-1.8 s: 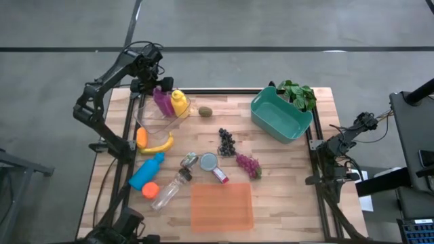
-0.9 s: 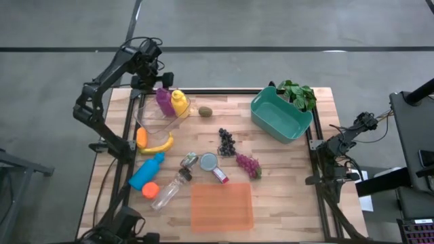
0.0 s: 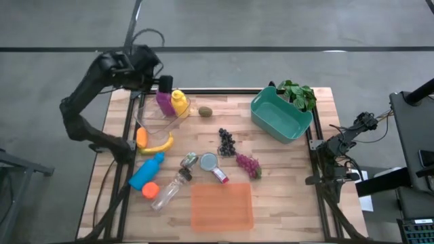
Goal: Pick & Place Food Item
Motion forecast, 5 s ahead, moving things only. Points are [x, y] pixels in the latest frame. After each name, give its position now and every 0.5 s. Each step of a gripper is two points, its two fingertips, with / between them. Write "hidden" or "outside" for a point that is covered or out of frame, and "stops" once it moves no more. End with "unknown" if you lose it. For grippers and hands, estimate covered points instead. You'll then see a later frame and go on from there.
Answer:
blue bottle: [146, 171] [146, 171] [146, 171] [146, 171] [146, 171] [146, 172] [147, 173] [147, 173] [149, 171] [158, 160] [165, 152]
robot's left gripper: [151, 88]/[168, 89] [157, 116]/[174, 121] [149, 141]/[165, 147] [153, 149]/[168, 156] [157, 150]/[171, 156] [157, 151]/[170, 158] [156, 155]/[167, 161] [158, 156]/[166, 161] [162, 156]/[169, 160] [170, 141]/[177, 146] [173, 136]/[179, 143]

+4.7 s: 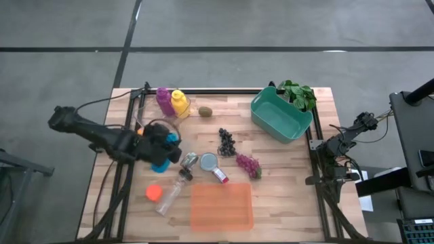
robot's left gripper: [174, 134]/[181, 140] [170, 136]/[177, 143] [170, 141]/[176, 148] [167, 138]/[174, 145] [167, 138]/[173, 144] [165, 137]/[175, 147] [166, 136]/[178, 149] [159, 125]/[172, 138] [157, 117]/[170, 132] [165, 107]/[180, 123] [186, 108]/[196, 123]

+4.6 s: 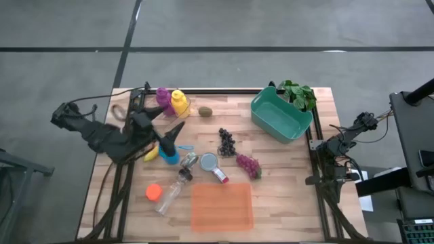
blue bottle: [168, 152] [168, 152] [168, 152] [168, 152] [168, 152] [168, 152] [168, 152] [169, 152] [170, 148] [172, 140] [171, 126]
robot's left gripper: [170, 104]/[185, 121] [175, 116]/[187, 126] [156, 128]/[172, 132] [157, 136]/[174, 142] [156, 138]/[172, 145] [158, 142]/[174, 149] [159, 144]/[171, 149] [161, 145]/[169, 148] [163, 144]/[171, 148] [158, 140]/[167, 144] [156, 120]/[165, 124]

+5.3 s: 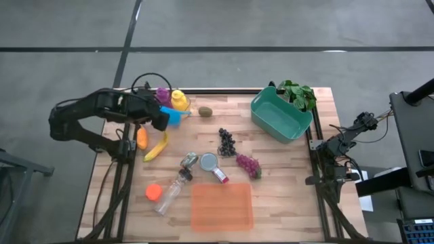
blue bottle: [168, 116] [164, 110] [159, 115] [151, 116] [144, 113] [145, 109] [146, 111] stops
robot's left gripper: [152, 111]/[161, 115] [147, 107]/[157, 110] [144, 111]/[154, 113] [138, 112]/[147, 114] [133, 106]/[143, 108] [137, 102]/[146, 104] [137, 102]/[146, 104] [139, 107]/[148, 108] stops

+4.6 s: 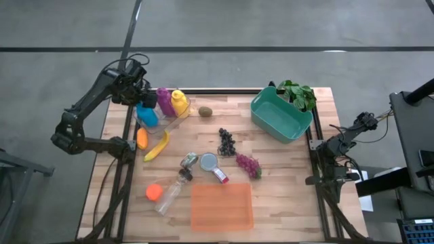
robot's left gripper: [137, 106]/[147, 107] [136, 106]/[149, 108] [132, 102]/[146, 103] [132, 97]/[146, 98] [154, 118]/[169, 121] [172, 149]/[187, 155] [178, 165]/[192, 175] [182, 170]/[193, 180] [183, 171]/[194, 181] [184, 170]/[195, 179] [187, 170]/[196, 178]

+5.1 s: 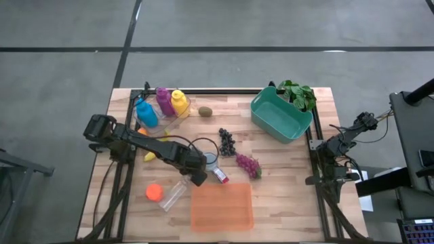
clear bottle with black cap: [177, 191] [185, 184] [179, 170] [176, 170] stops
robot's left gripper: [188, 170]/[197, 178] [192, 163]/[202, 170] [179, 155]/[187, 166] [171, 161]/[178, 174] [171, 160]/[178, 173] [170, 159]/[178, 172] [170, 158]/[179, 173] [169, 157]/[179, 174] [169, 159]/[180, 177] [167, 155]/[175, 174] [168, 150]/[174, 172]

